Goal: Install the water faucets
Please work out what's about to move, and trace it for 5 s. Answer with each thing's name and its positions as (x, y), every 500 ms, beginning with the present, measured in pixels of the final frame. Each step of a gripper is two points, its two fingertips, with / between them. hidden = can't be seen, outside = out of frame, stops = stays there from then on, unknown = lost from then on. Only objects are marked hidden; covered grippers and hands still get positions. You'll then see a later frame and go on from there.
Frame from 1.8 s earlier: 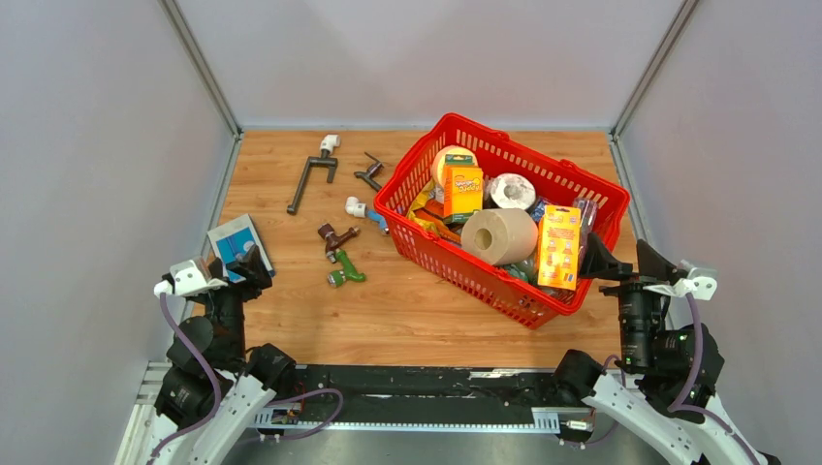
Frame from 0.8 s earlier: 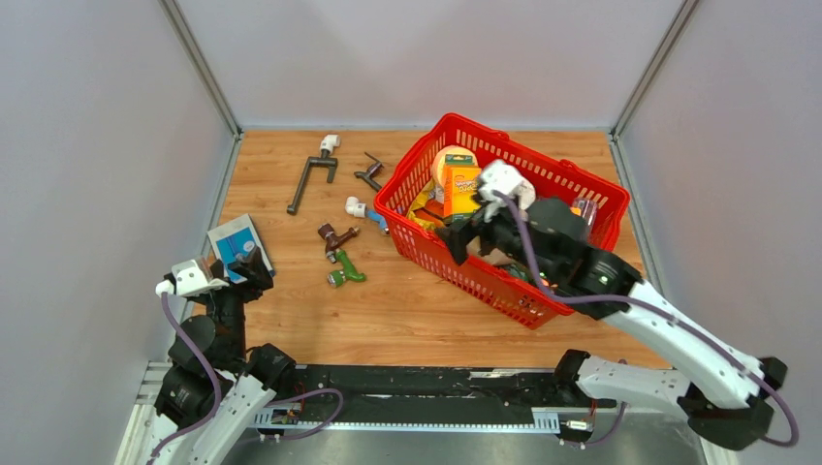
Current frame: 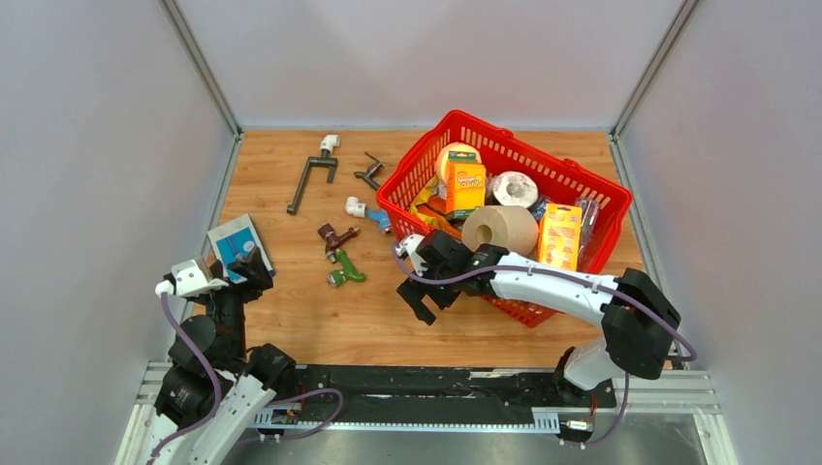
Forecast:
red plastic basket: (503, 216) (553, 181) (584, 159) stops
green faucet: (345, 271) (345, 271) (345, 271) (345, 271) (345, 271) (347, 272) (356, 277) (370, 284) (376, 286) stops
robot's left gripper: (220, 258)/(256, 246) (221, 260)/(256, 247) (221, 260)/(257, 247) (270, 240)/(307, 234) (317, 254)/(349, 249) (325, 273)/(354, 268) (333, 277)/(360, 272) (359, 281)/(388, 290) (338, 262)/(371, 259) (322, 269)/(354, 265) (326, 276)/(357, 273)
robot's right gripper: (420, 314)/(443, 287) (455, 231)/(488, 220) (470, 190)/(504, 188) (448, 154)/(480, 147) (442, 191)/(466, 173) (435, 203)/(459, 185) (433, 205)/(457, 186) (433, 205)/(457, 187) (416, 216)/(444, 204) (382, 272)/(401, 269) (384, 267)/(392, 267)

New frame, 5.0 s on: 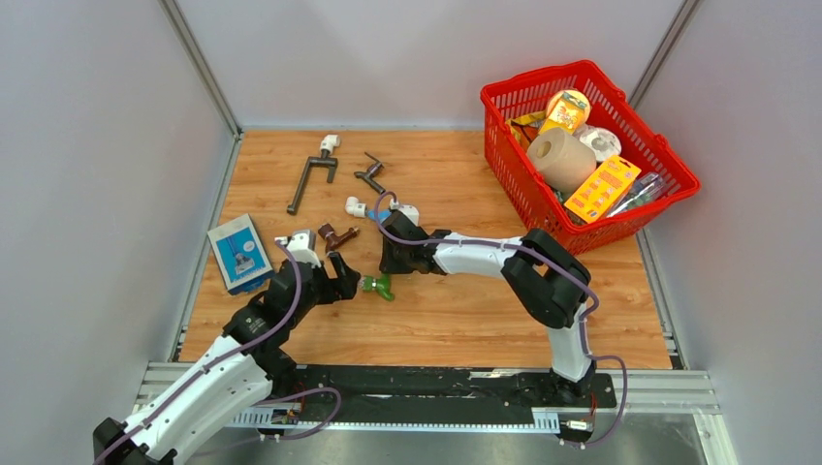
green faucet: (379, 283) (387, 264) (394, 246) (395, 225) (391, 233) (393, 245) (394, 249) (394, 247) (394, 247) (396, 243) (392, 237)
robot's left gripper: (327, 277)/(357, 273) (350, 264)/(376, 263) (383, 252)/(403, 258) (397, 230)/(397, 230) (387, 236)/(387, 236) (388, 251)/(388, 251) (388, 255)/(388, 255) (388, 251)/(388, 251) (389, 252)/(389, 252) (389, 246)/(390, 250) (401, 241)/(402, 250)
robot's right gripper: (384, 267)/(391, 266) (396, 250)/(403, 251) (410, 238)/(415, 241) (407, 228)/(428, 236) (433, 225)/(448, 208) (426, 266)/(423, 235) (419, 261)/(417, 241) (416, 262)/(414, 243) (415, 260)/(413, 252) (415, 259)/(415, 254) (412, 254)/(411, 248)

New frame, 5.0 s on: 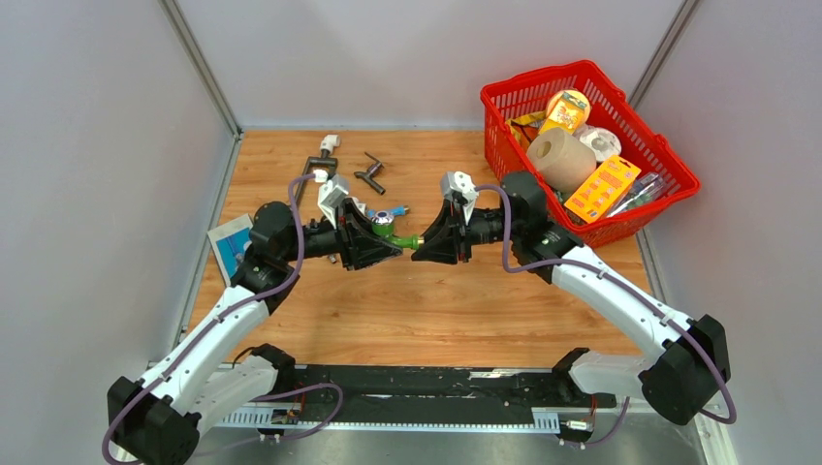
green faucet: (392, 236) (392, 235) (390, 237) (389, 237) (389, 237) (389, 239) (389, 242) (384, 241) (360, 230) (334, 229) (308, 229)
robot's left gripper: (401, 241)/(403, 250) (403, 237)/(404, 245) (400, 241)/(402, 248) (400, 240)/(402, 247) (399, 241)/(402, 249) (399, 242)/(402, 249) (398, 241)/(403, 257) (398, 249)/(401, 257) (356, 226)/(364, 231) (306, 226)/(319, 228) (302, 231)/(314, 232)
robot's right gripper: (411, 254)/(411, 248) (410, 254)/(409, 248) (409, 260)/(409, 234) (407, 264)/(406, 239) (406, 263)/(405, 241) (404, 254)/(404, 251) (406, 258)/(406, 250) (406, 261)/(405, 252) (391, 243)/(399, 216) (364, 221)/(380, 200) (353, 209)/(367, 191)

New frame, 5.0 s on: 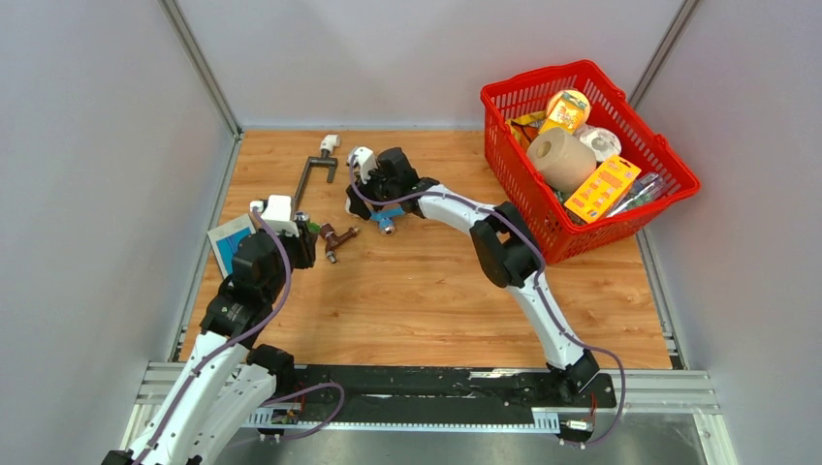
green faucet: (306, 229) (305, 229) (309, 226) (332, 212) (324, 213) stops
white pipe elbow fitting: (356, 207) (369, 202) (388, 193) hidden hidden hidden (453, 274) stops
robot's left gripper: (302, 231)/(314, 232) (302, 231)/(314, 232) (308, 231)/(320, 233) (335, 211)/(346, 216) (325, 211)/(337, 216) stops
robot's right gripper: (353, 210)/(366, 192) (360, 216)/(366, 208) (404, 212)/(414, 205) (452, 272)/(464, 268) (443, 285)/(466, 279) (409, 284)/(434, 274) (442, 246)/(468, 238) (452, 277)/(473, 271) stops

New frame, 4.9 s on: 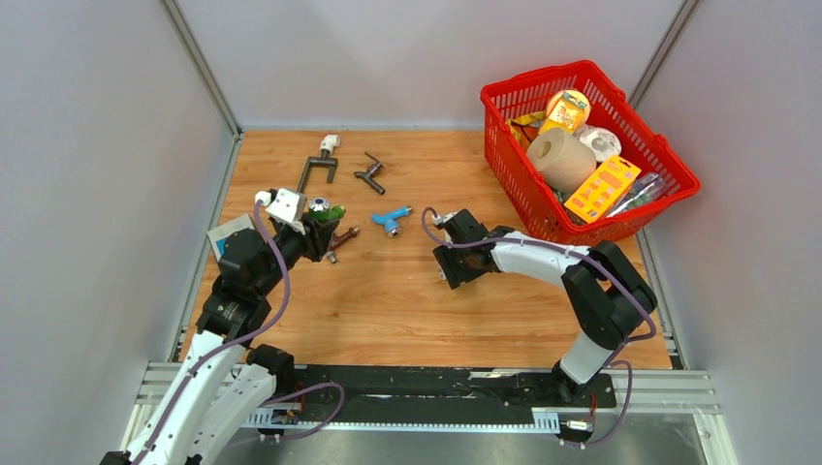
green faucet: (322, 215) (327, 216) (341, 223) (359, 216) (366, 202) (371, 193) (378, 186) stops
white pipe elbow fitting: (451, 274) (450, 269) (446, 247) (445, 216) (431, 197) (426, 181) stops
robot's left gripper: (325, 213)/(337, 218) (327, 214)/(338, 219) (344, 225)/(354, 230) (369, 224)/(376, 228) (379, 205)/(383, 206) (383, 193)/(383, 190) (395, 189)/(394, 184) stops
robot's right gripper: (451, 284)/(470, 274) (452, 279)/(463, 273) (448, 257)/(459, 252) (444, 218)/(456, 211) (430, 206)/(441, 196) (421, 188)/(434, 179) (425, 178)/(438, 169) (423, 179)/(437, 170) (424, 182)/(437, 173) stops

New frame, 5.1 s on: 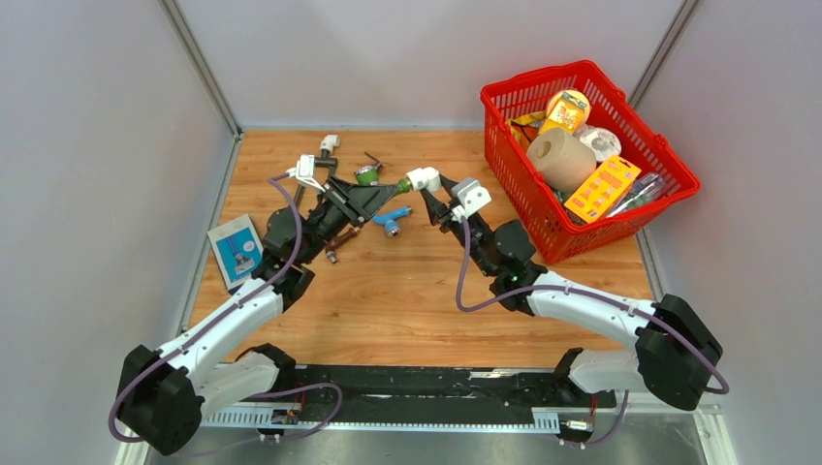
green faucet: (379, 185) (379, 188) (386, 203) (389, 220) (390, 239) (387, 241) (374, 223) (380, 221) stops
white pipe elbow fitting: (424, 180) (419, 180) (417, 193) (415, 206) (410, 218) (408, 217) (390, 228) (402, 246) (415, 242) stops
robot's left gripper: (394, 187)/(396, 184) (392, 186)/(398, 190) (393, 201)/(400, 212) (391, 215)/(395, 229) (389, 230)/(389, 241) (379, 229)/(380, 239) (361, 220)/(368, 227) (381, 227)/(386, 231) (388, 222)/(391, 224) (388, 222)/(390, 226) (384, 217)/(391, 229)
robot's right gripper: (419, 186)/(433, 177) (415, 188)/(427, 179) (414, 203)/(425, 194) (413, 220)/(423, 209) (412, 233)/(420, 223) (406, 234)/(419, 217) (412, 237)/(430, 199) (419, 251)/(431, 208) (412, 260)/(421, 219) (402, 260)/(406, 234) (403, 254)/(405, 239)

